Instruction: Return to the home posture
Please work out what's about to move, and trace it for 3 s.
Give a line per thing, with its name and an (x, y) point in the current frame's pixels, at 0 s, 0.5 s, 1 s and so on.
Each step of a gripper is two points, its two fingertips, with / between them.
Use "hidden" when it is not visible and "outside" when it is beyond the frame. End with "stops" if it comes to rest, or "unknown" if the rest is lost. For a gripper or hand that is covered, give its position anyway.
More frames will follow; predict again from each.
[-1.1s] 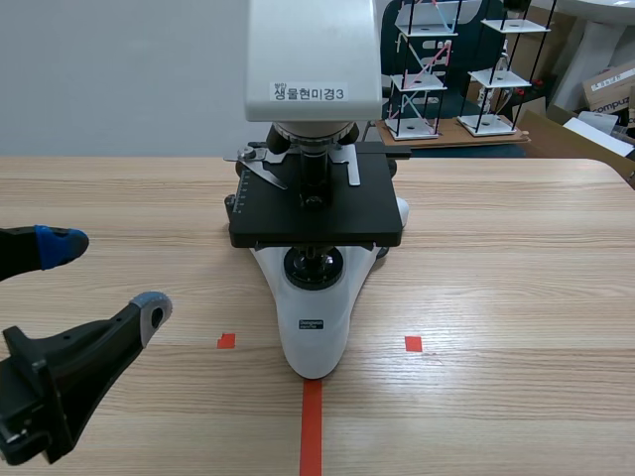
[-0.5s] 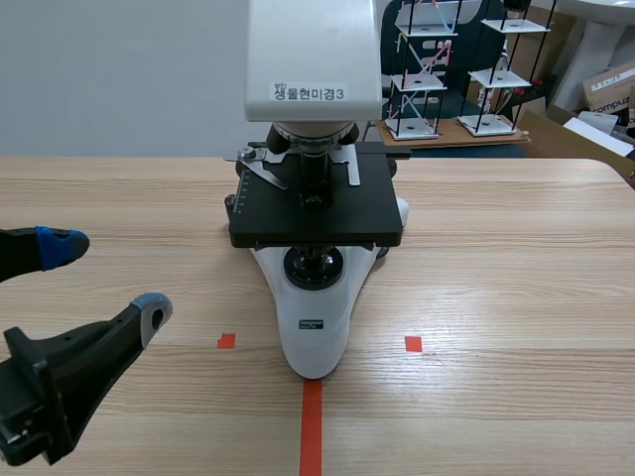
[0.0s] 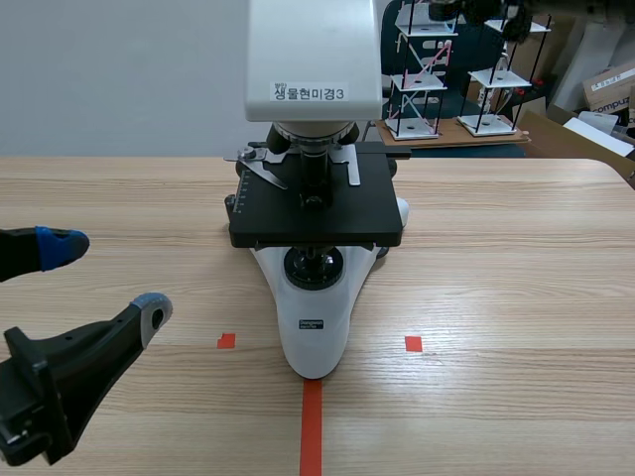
robot's right gripper: outside (484, 64)/(531, 38) (474, 265)/(557, 204) (461, 323)/(544, 258) stops

